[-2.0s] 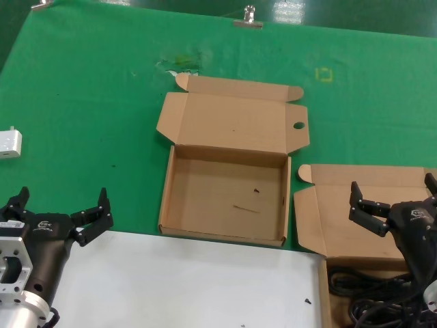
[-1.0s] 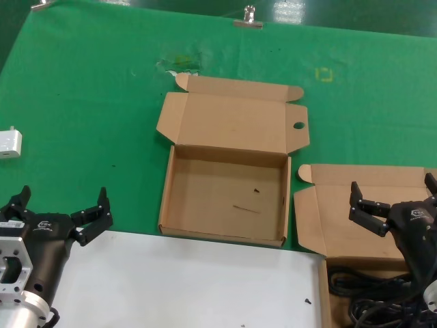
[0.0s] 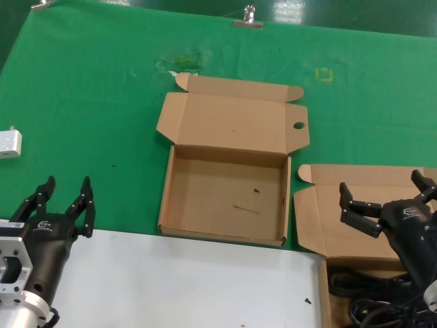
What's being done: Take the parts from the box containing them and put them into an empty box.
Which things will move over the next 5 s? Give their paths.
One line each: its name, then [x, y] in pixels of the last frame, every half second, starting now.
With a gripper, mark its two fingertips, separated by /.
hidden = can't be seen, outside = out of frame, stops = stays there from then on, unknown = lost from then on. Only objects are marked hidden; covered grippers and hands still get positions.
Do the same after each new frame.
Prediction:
robot's left gripper: [56, 180]/[91, 182] [68, 179]/[80, 179] [72, 179]/[76, 179] stops
robot's right gripper: [343, 188]/[412, 176] [343, 189]/[408, 158] [354, 194]/[410, 147] [377, 239]/[412, 173] [409, 275]/[423, 196] [422, 326]/[419, 242] outside/[396, 267] outside/[383, 272] outside/[386, 282] outside/[387, 291] outside/[375, 266]

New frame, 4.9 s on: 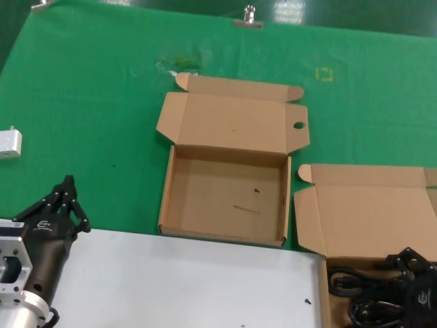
bundled black power cord: [397, 313] [396, 312] [395, 312] [391, 301] [391, 294] [393, 285] [395, 273] [397, 254] [400, 237] [387, 212] [350, 192]
robot's right gripper: outside/[377, 272] outside/[373, 267] outside/[372, 271] [361, 319]/[364, 279] [360, 305]/[362, 285] [363, 296]/[365, 278] [364, 280]/[367, 262] [367, 264]/[370, 245] [370, 248]/[373, 230] [357, 221]/[361, 203] [313, 199]/[318, 181]

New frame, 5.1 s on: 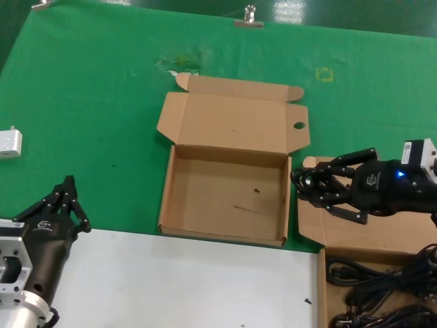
bundled black power cord: [341, 188] [296, 184] [261, 180] [234, 183] [230, 185] [226, 187] [218, 200] [217, 206] stops
robot's left gripper: [72, 179]/[76, 179] [72, 179]/[76, 179] [72, 179]/[76, 179] [72, 179]/[76, 179] [72, 179]/[76, 179] [72, 179]/[76, 179] [72, 179]/[76, 179] [72, 179]/[77, 179] [67, 179]/[81, 179] [54, 181]/[92, 182] [41, 184]/[101, 187]
robot's right gripper: [304, 196]/[308, 178] [261, 192]/[265, 174] [227, 187]/[231, 170] [199, 190]/[203, 173] [191, 194]/[195, 178] [190, 192]/[195, 176] [189, 193]/[197, 169] [187, 199]/[201, 160] [194, 205]/[217, 153] [215, 201]/[250, 153] [244, 196]/[290, 158]

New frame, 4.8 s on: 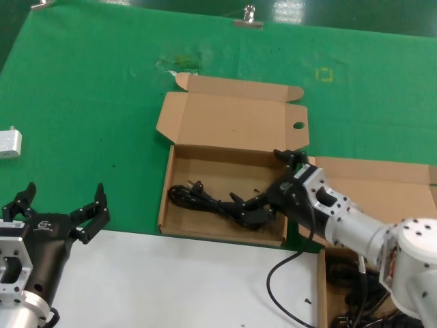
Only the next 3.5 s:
robot's left gripper: [44, 184]/[100, 186] [36, 186]/[105, 189] stops
robot's right gripper: [232, 197]/[273, 156] [266, 194]/[318, 162] [308, 191]/[369, 171] [350, 188]/[420, 179] stops

